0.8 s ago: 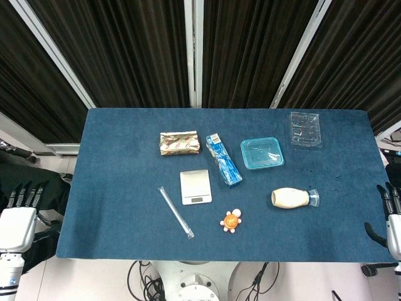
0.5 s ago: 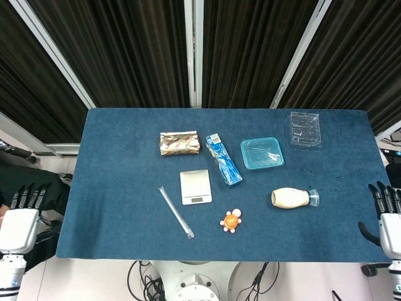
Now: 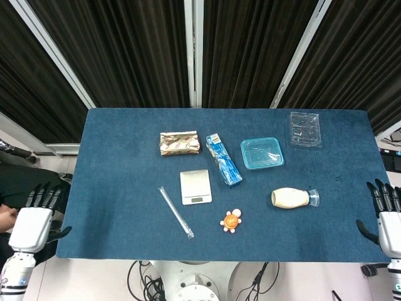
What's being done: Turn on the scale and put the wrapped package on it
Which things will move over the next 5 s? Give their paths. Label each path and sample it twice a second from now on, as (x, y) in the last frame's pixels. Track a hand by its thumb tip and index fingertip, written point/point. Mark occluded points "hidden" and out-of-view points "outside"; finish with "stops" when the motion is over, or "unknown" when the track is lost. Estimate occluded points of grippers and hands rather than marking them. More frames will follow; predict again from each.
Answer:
left robot hand: (71, 228)/(63, 187) (111, 219)/(116, 190) (144, 213)/(159, 193) (161, 212)/(178, 194) (172, 213)/(189, 196) (174, 213)/(191, 196) (175, 213)/(192, 197) (176, 212)/(193, 196) (173, 205)/(190, 187) (171, 184)/(183, 161) (177, 162)/(183, 131)
right robot hand: (358, 221)/(368, 182) (361, 220)/(372, 182) (364, 219)/(376, 181) (365, 219)/(378, 182) (366, 219)/(380, 182) (368, 219)/(383, 182) stops

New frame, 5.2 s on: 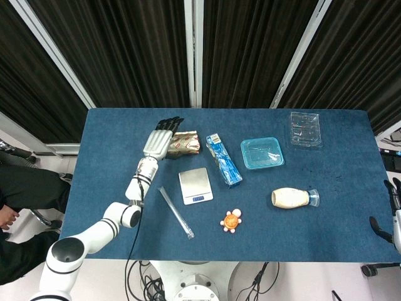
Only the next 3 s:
gold foil wrapped package: (180, 143) (180, 143) (181, 143) (196, 167) (194, 181) (198, 183) (198, 182)
left robot hand: (179, 154)/(184, 119) (175, 163)/(180, 130) (172, 157)/(176, 135) (187, 179)/(192, 159) (182, 194)/(190, 174) (189, 192)/(199, 161) (189, 186)/(196, 151)

